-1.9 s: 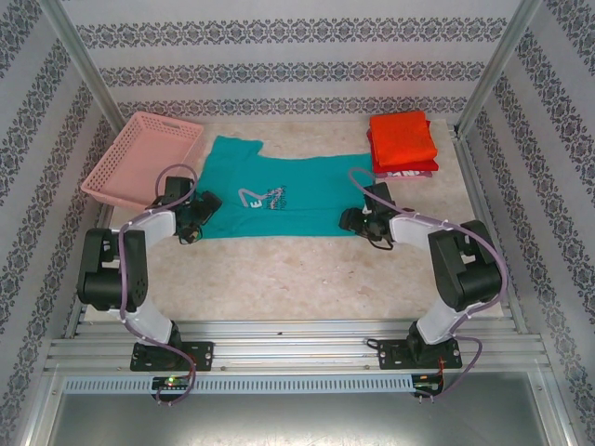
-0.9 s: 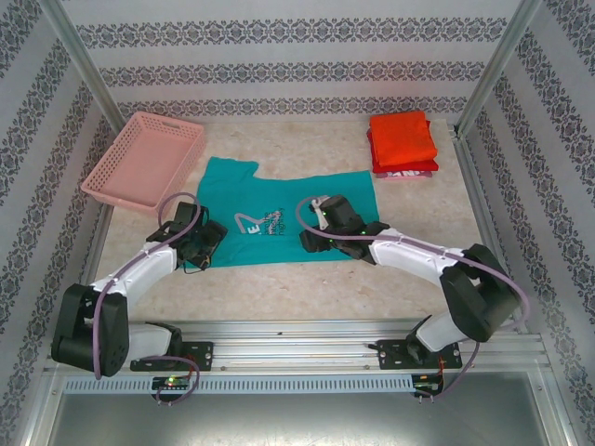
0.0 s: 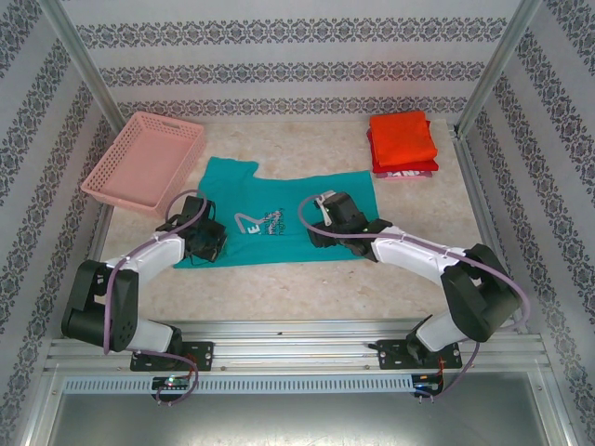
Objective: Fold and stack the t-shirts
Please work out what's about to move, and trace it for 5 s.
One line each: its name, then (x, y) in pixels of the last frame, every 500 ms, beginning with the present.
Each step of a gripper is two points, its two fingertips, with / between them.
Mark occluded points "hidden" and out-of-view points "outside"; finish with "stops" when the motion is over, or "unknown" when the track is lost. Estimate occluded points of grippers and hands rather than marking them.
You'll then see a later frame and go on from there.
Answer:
teal t-shirt: (277, 219) (277, 219) (277, 219) (277, 219) (278, 217) (278, 217) (278, 217) (276, 218) (275, 220) (279, 225) (283, 230)
robot's left gripper: (223, 241)/(223, 241) (226, 223)/(226, 223) (232, 210)/(232, 210) (233, 207)/(233, 207) (240, 196)/(242, 194) (231, 206)/(252, 185) (203, 242)/(226, 220) (194, 260)/(210, 237) (189, 265)/(202, 246) (198, 250)/(211, 233) (192, 276)/(205, 259)
robot's right gripper: (314, 230)/(333, 223) (320, 233)/(339, 224) (297, 238)/(306, 220) (303, 233)/(312, 215) (309, 228)/(318, 209) (311, 226)/(321, 208) (322, 220)/(334, 203) (324, 211)/(341, 199) (318, 227)/(336, 226) (334, 235)/(350, 237) (339, 243)/(355, 246)

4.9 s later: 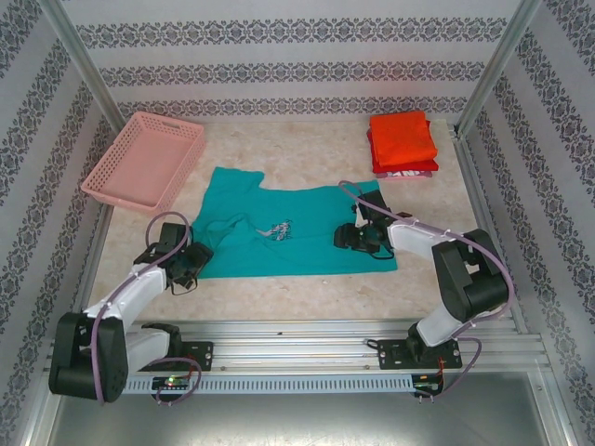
robot's left gripper: (194, 274)/(207, 257) (191, 237)/(205, 219) (208, 193)/(218, 183) (214, 194)/(222, 187) (217, 192)/(217, 192) (212, 195)/(218, 191) (210, 196)/(218, 190) (213, 193)/(214, 193) (214, 193)/(214, 193) (213, 182)/(213, 182) (214, 186)/(214, 186)
robot's right gripper: (339, 241)/(354, 244) (339, 233)/(355, 236) (338, 229)/(354, 232) (338, 230)/(354, 234) (339, 229)/(355, 233) (341, 208)/(357, 212) (342, 216)/(358, 220) (342, 216)/(358, 220) (351, 204)/(366, 210) (369, 185)/(379, 190) (372, 183)/(381, 188)

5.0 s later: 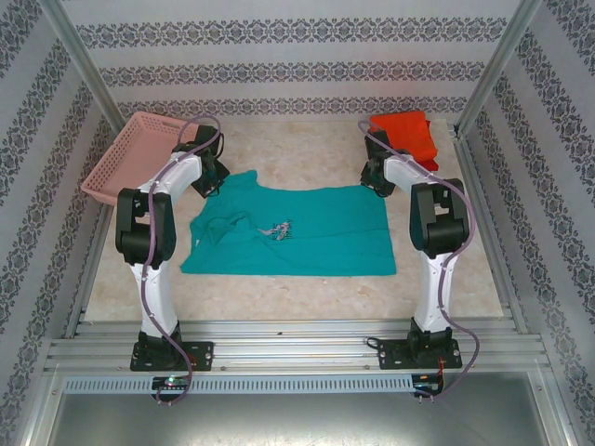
teal t-shirt: (284, 229) (284, 229) (284, 229) (289, 229) (289, 236) (288, 243) (287, 250) (286, 253) (285, 255) stops
robot's left gripper: (214, 186)/(214, 186) (215, 188)/(215, 188) (214, 189)/(215, 189) (209, 184)/(209, 184) (203, 202)/(203, 202) (198, 212)/(198, 212) (197, 232)/(197, 232) (196, 261)/(196, 261) stops
robot's right gripper: (372, 183)/(381, 188) (376, 184)/(380, 185) (379, 186)/(379, 186) (385, 182)/(385, 182) (392, 197)/(392, 197) (392, 210)/(392, 210) (392, 225)/(392, 225) (389, 230)/(389, 230) (388, 237)/(388, 237) (387, 249)/(387, 249) (386, 254)/(388, 255)

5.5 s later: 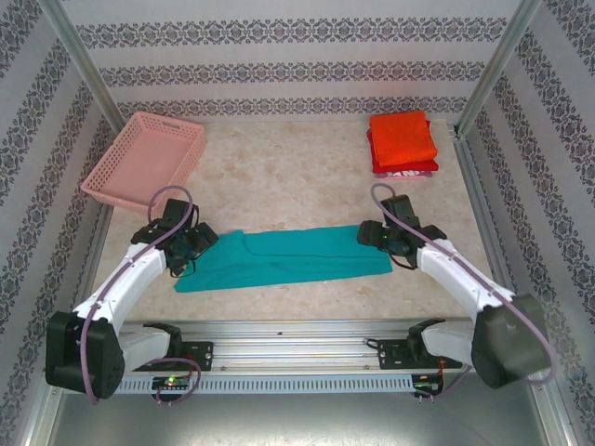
teal t-shirt: (284, 258) (284, 258) (284, 258) (294, 235) (303, 216) (303, 216) (312, 214) (348, 210) (348, 211) (345, 212) (330, 214)
robot's left gripper: (186, 261)/(209, 240) (196, 257)/(220, 237) (218, 254)/(229, 246) (245, 189)/(260, 184) (254, 175)/(282, 172) (210, 186)/(243, 179) (201, 232)/(232, 221) (237, 219)/(268, 215) (343, 225)/(364, 247) (351, 243)/(360, 271) (303, 250)/(314, 278)
robot's right gripper: (364, 234)/(387, 240) (325, 259)/(336, 259) (324, 252)/(341, 251) (347, 234)/(369, 238) (336, 220)/(358, 220) (282, 179)/(292, 178) (271, 176)/(281, 177) (324, 165)/(337, 169) (385, 168)/(400, 178) (408, 182)/(423, 194) (366, 190)/(382, 198)

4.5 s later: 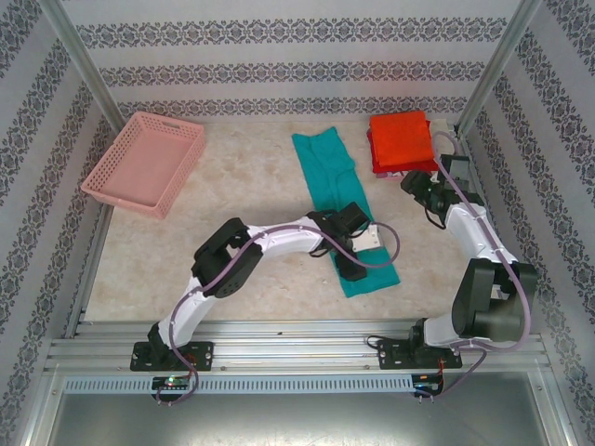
teal t-shirt: (345, 212) (330, 214) (315, 216) (310, 217) (310, 217) (310, 217) (310, 219) (312, 216) (312, 201) (312, 195) (312, 193)
robot's left gripper: (351, 243)/(359, 272) (303, 250)/(314, 278) (309, 242)/(323, 268) (252, 215)/(277, 223) (231, 222)/(255, 222) (230, 221)/(254, 222) (230, 222)/(254, 223) (234, 218)/(259, 233) (235, 220)/(257, 242) (237, 224)/(258, 246) (238, 224)/(259, 246)
robot's right gripper: (408, 182)/(423, 194) (365, 190)/(381, 197) (330, 185)/(347, 189) (325, 214)/(344, 200) (306, 304)/(306, 280) (306, 306)/(304, 288) (303, 293)/(303, 293) (313, 280)/(313, 280) (314, 230)/(314, 230) (314, 203)/(314, 203) (309, 201)/(309, 200)

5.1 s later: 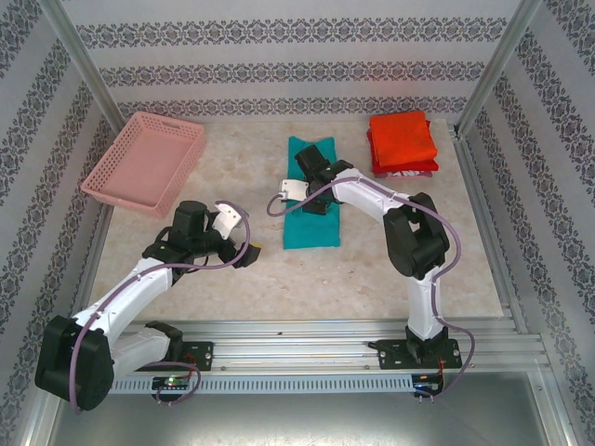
teal t-shirt: (312, 193) (312, 193) (312, 193) (312, 193) (312, 193) (314, 202) (316, 217) (317, 225) (318, 226) (319, 227) (317, 221)
robot's left gripper: (238, 224)/(259, 246) (243, 226)/(264, 247) (249, 227)/(269, 248) (242, 230)/(263, 252) (241, 231)/(262, 253) (233, 228)/(259, 244) (254, 228)/(276, 219) (282, 209)/(293, 203) (286, 209)/(292, 205) (292, 209)/(292, 209) (289, 211)/(289, 211)
robot's right gripper: (309, 202)/(309, 202) (308, 205)/(312, 188) (310, 221)/(316, 202) (308, 252)/(308, 235) (307, 248)/(307, 239) (310, 245)/(310, 245) (311, 262)/(311, 262) (320, 267)/(320, 267) (322, 269)/(322, 269) (321, 267)/(321, 267) (317, 241)/(317, 241)

